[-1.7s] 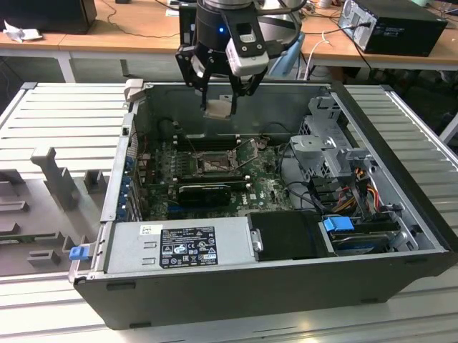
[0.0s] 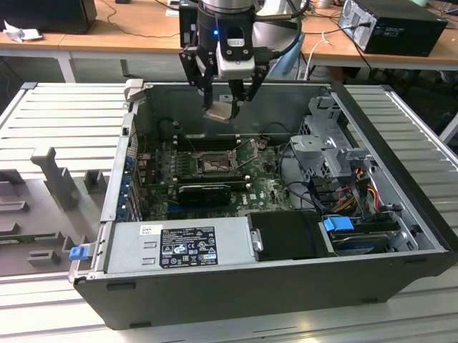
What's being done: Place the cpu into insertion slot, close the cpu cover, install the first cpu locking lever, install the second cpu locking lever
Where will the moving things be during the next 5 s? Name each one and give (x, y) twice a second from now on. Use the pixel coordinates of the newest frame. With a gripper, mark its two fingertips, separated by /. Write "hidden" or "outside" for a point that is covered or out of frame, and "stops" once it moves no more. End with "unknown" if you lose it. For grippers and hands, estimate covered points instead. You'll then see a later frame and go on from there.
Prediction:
gripper: (233, 117)/(210, 110) (233, 118)/(212, 110) (234, 119)/(213, 110) (234, 120)/(214, 110) (234, 120)/(214, 110) (234, 121)/(215, 110) (234, 122)/(216, 110) (234, 122)/(217, 111) stops

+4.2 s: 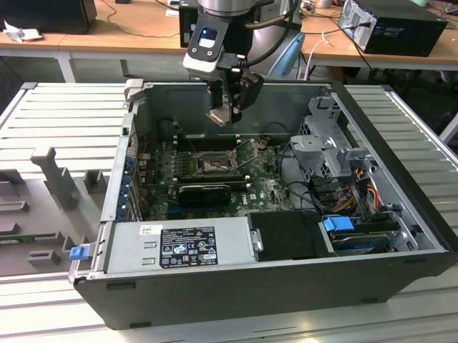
gripper: (234, 123)/(219, 111) (233, 124)/(220, 111) (233, 125)/(220, 111) (233, 125)/(221, 111) (233, 126)/(222, 112) (232, 126)/(223, 112) (232, 127)/(224, 112) (232, 128)/(225, 113) (231, 128)/(226, 113) stops

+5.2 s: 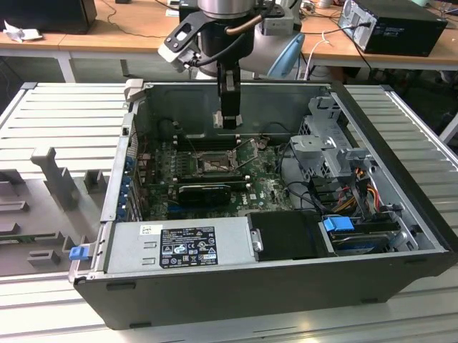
square silver CPU: (228, 120) (227, 122) (227, 124) (226, 126) (225, 131) (225, 136) (224, 139) (223, 142) (222, 144) stops
gripper: (230, 130)/(228, 115) (229, 133)/(228, 117) (230, 135)/(227, 119) (229, 138)/(226, 123) (228, 143)/(225, 128) (227, 147)/(224, 132) (227, 150)/(224, 135) (224, 154)/(221, 138) (224, 156)/(221, 140) stops

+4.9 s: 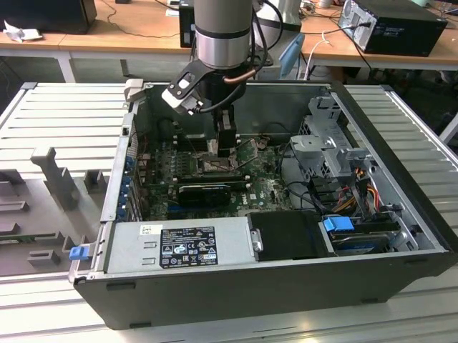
square silver CPU: (222, 146) (221, 150) (220, 152) (220, 152) (220, 153) (220, 154) (219, 155) stops
gripper: (223, 158)/(221, 143) (223, 160)/(220, 144) (222, 163)/(219, 147) (222, 163)/(219, 148) (222, 164)/(219, 149) (222, 165)/(219, 150) (221, 167)/(219, 152) (221, 168)/(219, 153) (220, 165)/(218, 151) (220, 165)/(218, 151) (219, 169)/(217, 154)

